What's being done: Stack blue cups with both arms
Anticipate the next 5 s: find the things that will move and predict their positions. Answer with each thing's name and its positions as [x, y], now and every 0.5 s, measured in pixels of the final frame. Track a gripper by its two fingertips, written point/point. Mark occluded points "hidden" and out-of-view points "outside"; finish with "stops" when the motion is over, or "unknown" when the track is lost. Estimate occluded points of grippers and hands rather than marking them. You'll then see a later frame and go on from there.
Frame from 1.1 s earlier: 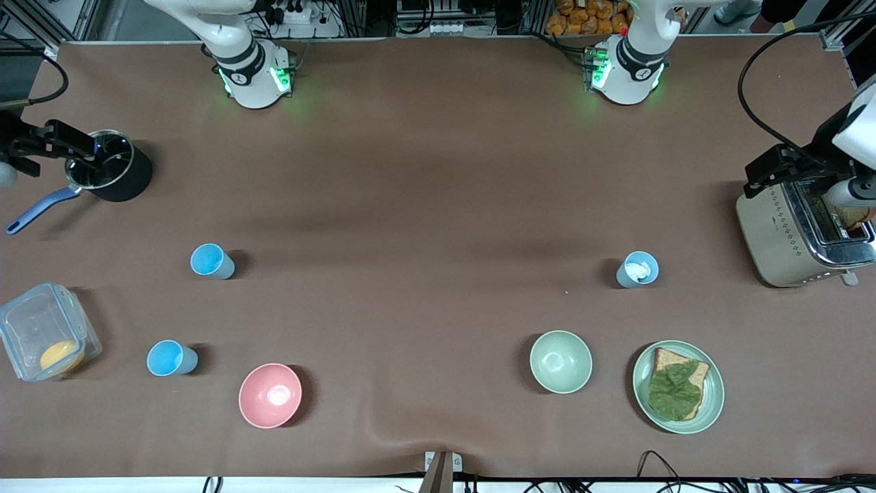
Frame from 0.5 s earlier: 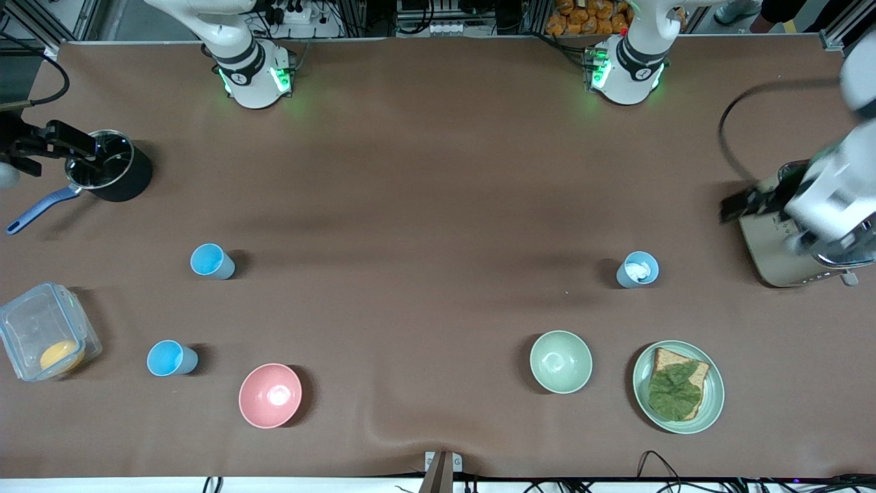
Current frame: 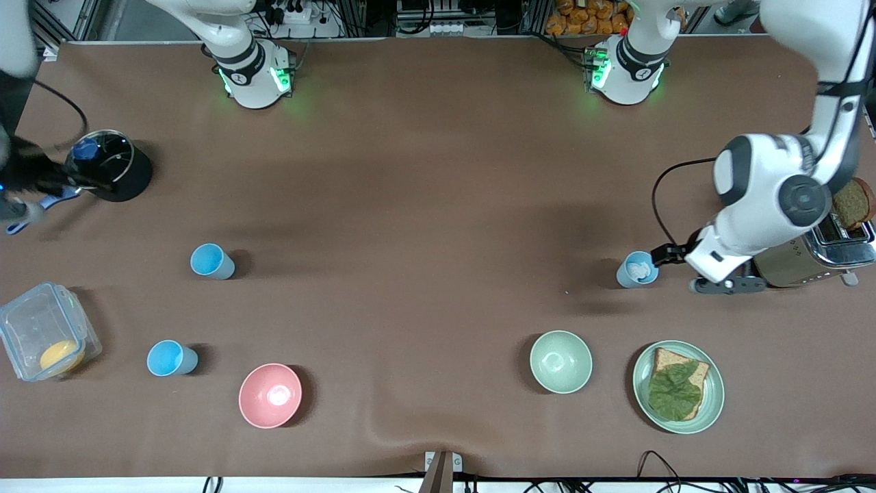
blue cup: [212, 260] [212, 260] [212, 260] [211, 258] [213, 252] [228, 246] [292, 235] [366, 208] [403, 199] [412, 208] [409, 214]
pale blue cup with white contents: [637, 270] [633, 270] [629, 270] [541, 249] [456, 231] [412, 222] stops
robot's left gripper: [658, 264]/[698, 263] [644, 263]/[673, 263] [650, 268]/[653, 268] [561, 256]/[562, 256] [447, 213]/[448, 213] [422, 218]/[427, 217] [419, 251]/[452, 241] [573, 237]/[624, 224] [696, 233]/[751, 223] [748, 212]/[803, 200] [740, 208]/[795, 197]
robot's right gripper: [64, 192]/[114, 188] [145, 242]/[184, 240] [177, 262]/[210, 259] [195, 262]/[204, 262] [196, 258]/[197, 258] [212, 250]/[213, 250] [273, 239]/[275, 239] [366, 201]/[368, 202] [396, 196]/[398, 196] [399, 202]/[404, 204] [343, 203]/[375, 215]

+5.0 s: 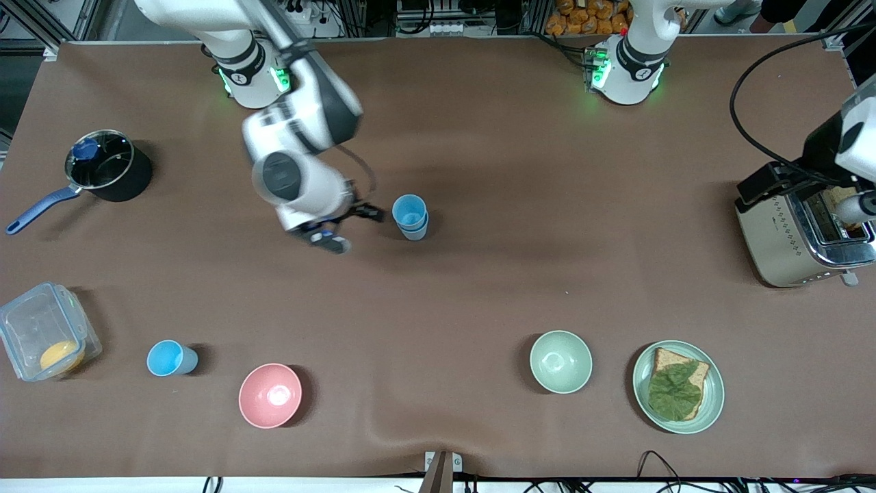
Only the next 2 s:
robot's left gripper: [740, 208]/[795, 197] [727, 196]/[781, 186] [729, 192]/[784, 182] [727, 189]/[782, 179] [728, 180]/[785, 171]
robot's right gripper: [345, 203]/[377, 214] [202, 221]/[241, 222] [136, 200]/[180, 196] [59, 164]/[115, 158] [45, 179]/[101, 170]

